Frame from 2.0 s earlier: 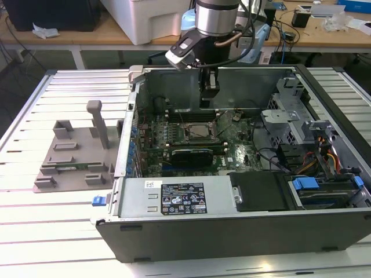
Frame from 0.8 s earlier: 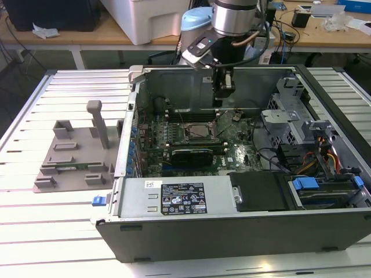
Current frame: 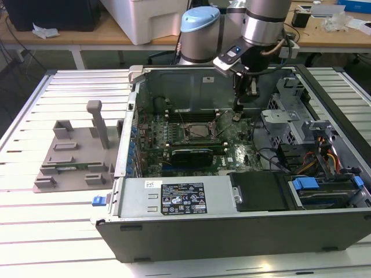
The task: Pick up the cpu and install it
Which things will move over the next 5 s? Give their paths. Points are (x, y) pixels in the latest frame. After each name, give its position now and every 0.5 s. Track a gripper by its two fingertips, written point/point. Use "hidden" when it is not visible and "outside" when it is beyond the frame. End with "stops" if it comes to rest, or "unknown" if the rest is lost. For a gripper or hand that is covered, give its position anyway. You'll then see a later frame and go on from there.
metal CPU socket load plate: (219, 120) (217, 120) (216, 120) (215, 120) (214, 121) (213, 121) (212, 121) (208, 124) (205, 126) (201, 129) (199, 130)
gripper: (237, 110)/(237, 110) (237, 113)/(237, 113) (233, 115)/(233, 115) (226, 116)/(226, 116) (224, 116)/(224, 116) (222, 116)/(222, 116) (219, 116)/(219, 116) (216, 116)/(216, 116) (208, 119)/(208, 119) (197, 124)/(197, 124) (189, 128)/(189, 128)

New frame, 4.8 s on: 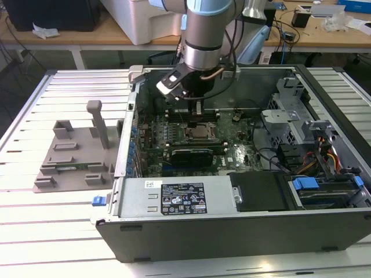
gripper: (191, 127)/(191, 126) (187, 129)/(187, 129) (187, 130)/(187, 130) (192, 130)/(192, 130) (197, 129)/(197, 129) (198, 122)/(198, 122) (199, 114)/(199, 114) stops

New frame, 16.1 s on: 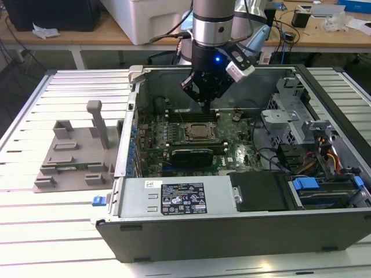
gripper: (205, 112)/(205, 112) (205, 111)/(205, 111) (205, 109)/(204, 109) (201, 109)/(201, 109) (195, 109)/(194, 109) (190, 110)/(190, 110) (186, 110)/(186, 110) (183, 109)/(183, 109) (180, 108)/(180, 108) (174, 107)/(174, 107) (173, 105)/(173, 105)

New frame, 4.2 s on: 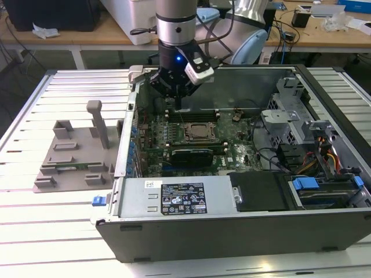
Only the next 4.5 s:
thin metal socket lever: (181, 118) (181, 118) (181, 118) (185, 118) (194, 118) stops
gripper: (177, 108)/(177, 108) (173, 107)/(173, 107) (172, 104)/(172, 104) (179, 105)/(178, 105) (191, 106)/(191, 106) (191, 108)/(191, 108) (191, 108)/(191, 108) (191, 112)/(191, 112) (192, 115)/(192, 115) (194, 115)/(194, 115)

